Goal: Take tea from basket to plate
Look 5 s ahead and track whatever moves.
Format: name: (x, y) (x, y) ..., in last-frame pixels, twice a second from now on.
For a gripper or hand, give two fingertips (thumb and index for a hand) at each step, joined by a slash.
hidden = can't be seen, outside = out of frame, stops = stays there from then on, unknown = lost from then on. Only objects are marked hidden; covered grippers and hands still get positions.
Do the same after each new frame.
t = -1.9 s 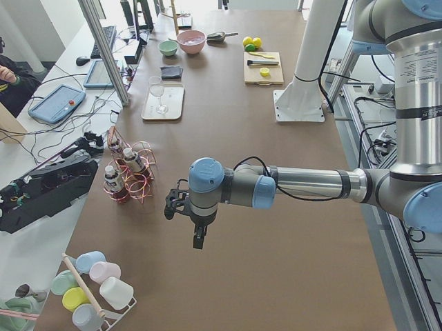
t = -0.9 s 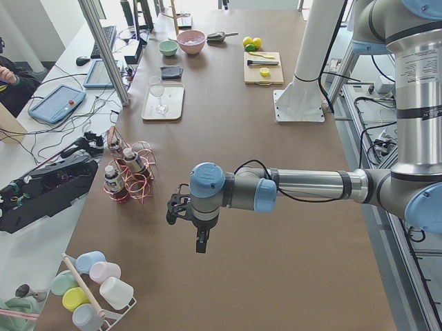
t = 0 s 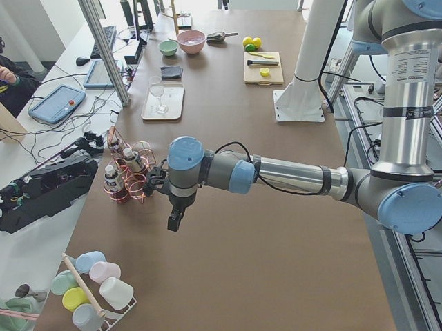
robot's left gripper: (175, 228)/(185, 205) (141, 202)/(161, 185) (116, 179)/(142, 167) (106, 174)/(134, 164) (85, 151)/(117, 148) (94, 121)/(123, 122) (103, 117)/(129, 118) (102, 127)/(127, 128) (100, 136)/(125, 136) (104, 136)/(128, 136) (112, 137)/(126, 137)

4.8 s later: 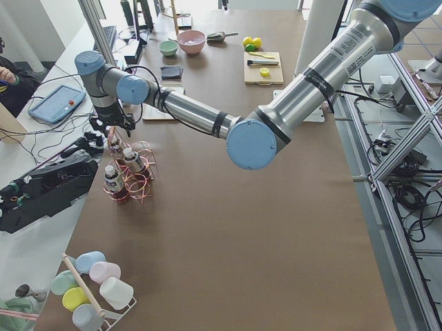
copper wire basket: (130, 170) (132, 160) (134, 150) (155, 146) (178, 143) (200, 140) (207, 124) (213, 108) (219, 96) (225, 96) (231, 96)
tea bottle: (118, 152) (120, 142) (123, 131) (141, 129) (161, 128) (182, 128) (191, 111) (199, 94) (206, 82) (213, 81) (220, 81)
tea bottle: (115, 184) (116, 175) (117, 165) (139, 162) (164, 160) (189, 157) (197, 140) (203, 121) (210, 107) (216, 106) (223, 105)
tea bottle: (136, 165) (139, 156) (143, 147) (162, 142) (184, 139) (206, 135) (213, 120) (219, 104) (225, 92) (231, 91) (237, 90)
human hand: (12, 74)/(16, 80) (12, 74)/(16, 80) (12, 74)/(16, 80) (12, 74)/(16, 80) (12, 74)/(16, 80) (12, 74)/(16, 80) (12, 74)/(16, 80) (12, 74)/(16, 80) (11, 75)/(15, 81) (8, 77)/(10, 83) (4, 80)/(6, 85)
robot's left gripper: (110, 138)/(128, 137) (113, 133)/(118, 133) (113, 113)/(119, 114) (138, 101)/(144, 102) (160, 105)/(166, 104) (176, 103)/(182, 102) (196, 82)/(201, 81) (206, 65)/(210, 64) (215, 60)/(220, 59) (225, 60)/(229, 59) (229, 60)/(233, 59)
robot's right gripper: (231, 13)/(232, 7) (231, 13)/(232, 7) (231, 13)/(232, 7) (231, 13)/(232, 7) (231, 13)/(232, 7) (231, 13)/(232, 7) (231, 13)/(232, 7) (231, 13)/(232, 7) (231, 13)/(232, 7) (227, 14)/(228, 7) (213, 24)/(215, 18)

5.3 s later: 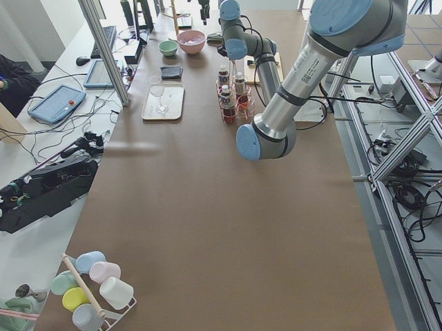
tea bottle: (224, 81) (223, 80) (223, 79) (223, 79) (223, 80) (223, 80) (220, 74) (216, 65) (212, 55) (204, 55) (195, 56)
human hand: (2, 82)/(3, 87) (7, 90)/(9, 94) (11, 99)/(14, 103) (16, 108)/(18, 113) stops
robot's right gripper: (209, 32)/(212, 26) (210, 41)/(214, 36) (211, 53)/(219, 48) (211, 64)/(221, 58) (217, 72)/(225, 65) (221, 75)/(228, 68) (224, 74)/(228, 71) (221, 67)/(225, 64) (215, 42)/(219, 41) (212, 31)/(216, 30) (201, 41)/(204, 40)

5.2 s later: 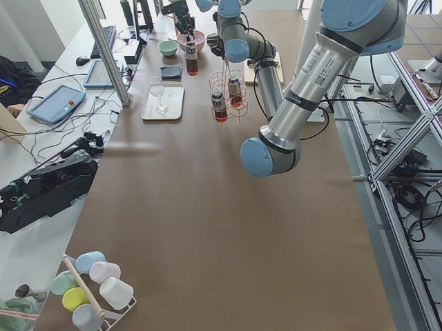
copper wire basket: (229, 94) (201, 121) (173, 149) (151, 169) (141, 175) (135, 180) (129, 186) (129, 184) (131, 182) (133, 178) (134, 175)
tea bottle: (191, 57) (182, 65) (173, 72) (167, 78) stops
tea bottle: (219, 105) (190, 136) (162, 166) (138, 188) (124, 195) (116, 200) (108, 204) (109, 203) (111, 199) (113, 193) (115, 190)
tea bottle: (235, 90) (208, 117) (180, 143) (159, 163) (149, 172) (142, 177) (135, 182) (136, 181) (137, 179) (140, 176) (141, 174)
human hand: (13, 109)/(16, 115) (13, 109)/(16, 115) (13, 109)/(16, 115) (13, 109)/(16, 115) (13, 109)/(16, 115) (13, 109)/(16, 115) (13, 109)/(16, 115) (13, 110)/(16, 116) (13, 109)/(15, 115) (12, 104)/(10, 111) (12, 101)/(8, 108)
robot's left gripper: (221, 59)/(226, 59) (195, 72)/(201, 71) (162, 105)/(168, 104) (129, 138)/(136, 138) (110, 146)/(116, 148) (103, 151)/(109, 152) (100, 154)/(106, 156) (105, 154)/(111, 155) (106, 153)/(112, 154) (103, 150)/(113, 153) (96, 145)/(121, 152)
robot's right gripper: (192, 45)/(196, 44) (180, 54)/(183, 52) (173, 58)/(176, 56) (171, 63)/(173, 61) (170, 66)/(172, 64) (169, 67)/(172, 63) (171, 57)/(174, 50) (192, 39)/(192, 33) (209, 26)/(207, 21) (222, 16)/(219, 11) (231, 15)/(227, 10)

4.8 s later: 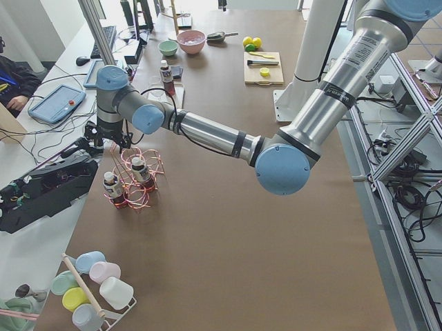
human hand: (12, 101)/(8, 108) outside outside outside outside outside outside (13, 73)/(17, 78) stops
robot's left gripper: (99, 147)/(118, 153) (96, 142)/(121, 149) (99, 132)/(126, 134) (122, 133)/(138, 117) (136, 173)/(140, 151) (159, 220)/(159, 195) (184, 247)/(182, 221) (198, 254)/(194, 227) (200, 244)/(196, 218) stops

